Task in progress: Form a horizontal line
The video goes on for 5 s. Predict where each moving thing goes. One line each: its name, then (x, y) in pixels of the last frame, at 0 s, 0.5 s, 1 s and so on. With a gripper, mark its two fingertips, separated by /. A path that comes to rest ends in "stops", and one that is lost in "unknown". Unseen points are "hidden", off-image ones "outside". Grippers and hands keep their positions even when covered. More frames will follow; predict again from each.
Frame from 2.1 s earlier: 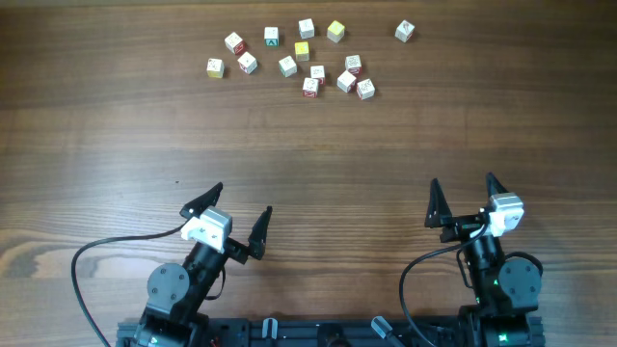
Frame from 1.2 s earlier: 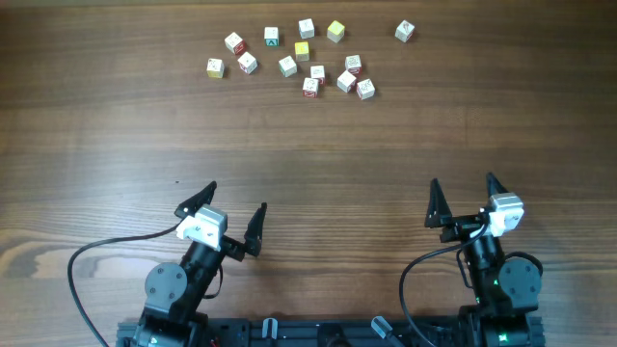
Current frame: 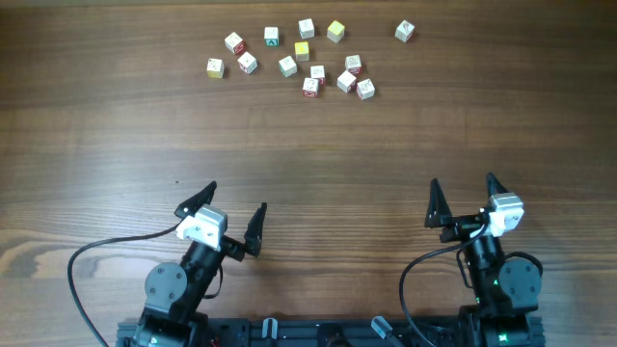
robot's left gripper: (217, 183)/(264, 203) (219, 186)/(265, 204) (214, 185)/(261, 200) (210, 133)/(263, 144) (239, 113)/(287, 126) (245, 52)/(292, 57) (288, 79)/(328, 87) (296, 82)/(335, 90) (302, 82)/(325, 87) (305, 87)/(318, 90) (315, 81)/(328, 84)

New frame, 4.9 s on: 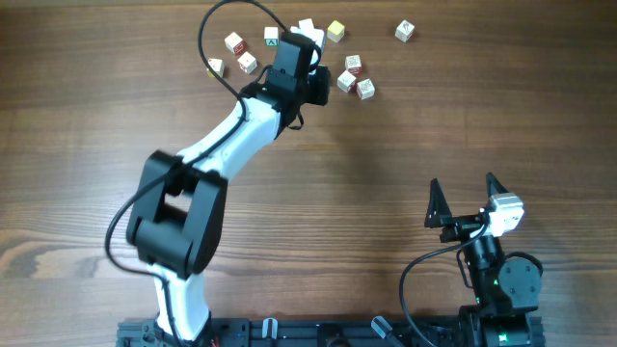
robot's left gripper: (314, 73)/(327, 75) (301, 155)/(309, 155) (309, 155)/(317, 155) (313, 166)/(323, 166) (295, 143)/(308, 141) (288, 143)/(326, 141) (300, 38)/(348, 39) (285, 22)/(328, 22) (309, 68)/(348, 68) (314, 73)/(341, 73) (310, 76)/(329, 75)

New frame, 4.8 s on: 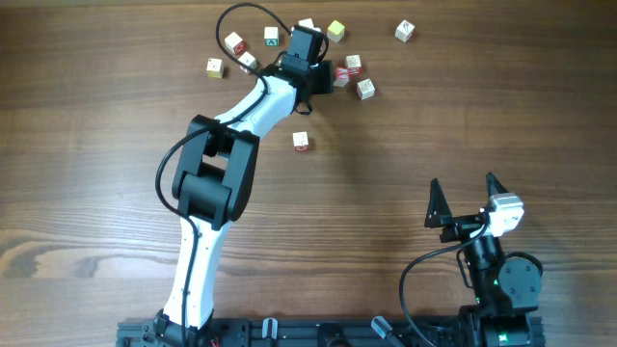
robot's left gripper: (312, 75)/(331, 75) (313, 75)/(320, 75) (293, 53)/(302, 53) (252, 112)/(262, 111) (269, 147)/(277, 145) (276, 143)/(286, 141) (270, 148)/(292, 143) (261, 128)/(289, 125) (200, 126)/(250, 112) (192, 146)/(243, 132) (193, 146)/(244, 132)
robot's right gripper: (435, 180)/(485, 174) (434, 180)/(485, 174) (435, 180)/(485, 174) (434, 180)/(485, 174) (435, 180)/(485, 174) (434, 180)/(485, 174) (434, 180)/(485, 174) (434, 180)/(485, 174) (429, 181)/(474, 173) (416, 197)/(410, 197) (394, 200)/(402, 209)

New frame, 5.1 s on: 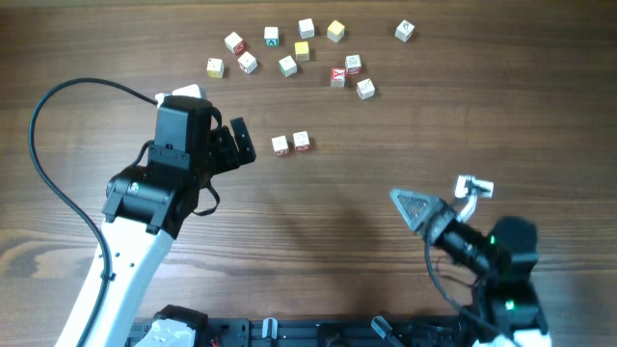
robot's left gripper: (193, 146)/(244, 132) (193, 145)/(244, 132) (194, 138)/(245, 125) (193, 145)/(244, 131) (198, 141)/(247, 128) (207, 147)/(254, 135) (207, 148)/(255, 136) (207, 148)/(255, 136) (203, 148)/(250, 133) (155, 159)/(188, 125) (158, 162)/(190, 128)
robot's right gripper: (393, 191)/(405, 200) (387, 110)/(418, 122) (361, 70)/(401, 71) (357, 67)/(395, 73) (351, 61)/(391, 58) (354, 77)/(393, 68) (335, 93)/(366, 80) (349, 92)/(363, 88) (359, 86)/(371, 84) (329, 134)/(339, 132) (316, 144)/(327, 143)

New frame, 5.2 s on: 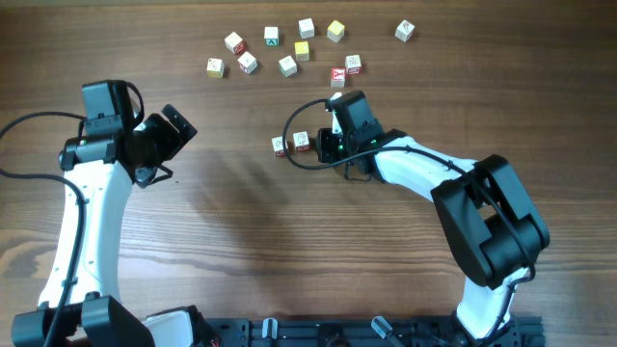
robot's right gripper: (316, 143)/(327, 143) (307, 137)/(337, 137) (304, 136)/(342, 137) (301, 106)/(342, 105) (300, 98)/(341, 97) (315, 72)/(356, 74) (328, 25)/(367, 31) (318, 34)/(356, 41) (324, 37)/(364, 44) (331, 42)/(370, 48) (329, 51)/(366, 55)

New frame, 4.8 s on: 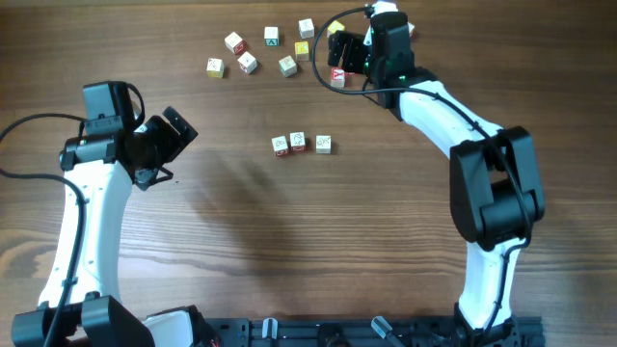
white block with red side: (353, 65) hidden hidden hidden hidden hidden hidden hidden hidden hidden (331, 154)
robot's left gripper: (159, 165)/(191, 131) (159, 165)/(191, 131) (159, 165)/(191, 131) (159, 165)/(191, 131) (159, 165)/(191, 131) (159, 165)/(192, 131) (159, 166)/(192, 131) (159, 166)/(192, 131) (159, 166)/(192, 131) (159, 165)/(192, 131) (176, 120)/(189, 109)
robot's right gripper: (330, 40)/(369, 45) (330, 52)/(364, 59) (342, 62)/(364, 66) (354, 61)/(365, 64) (377, 47)/(389, 48) (367, 127)/(378, 128) (336, 147)/(346, 148) (320, 147)/(339, 150) (307, 141)/(344, 145) (314, 115)/(352, 120) (361, 126)/(361, 126)

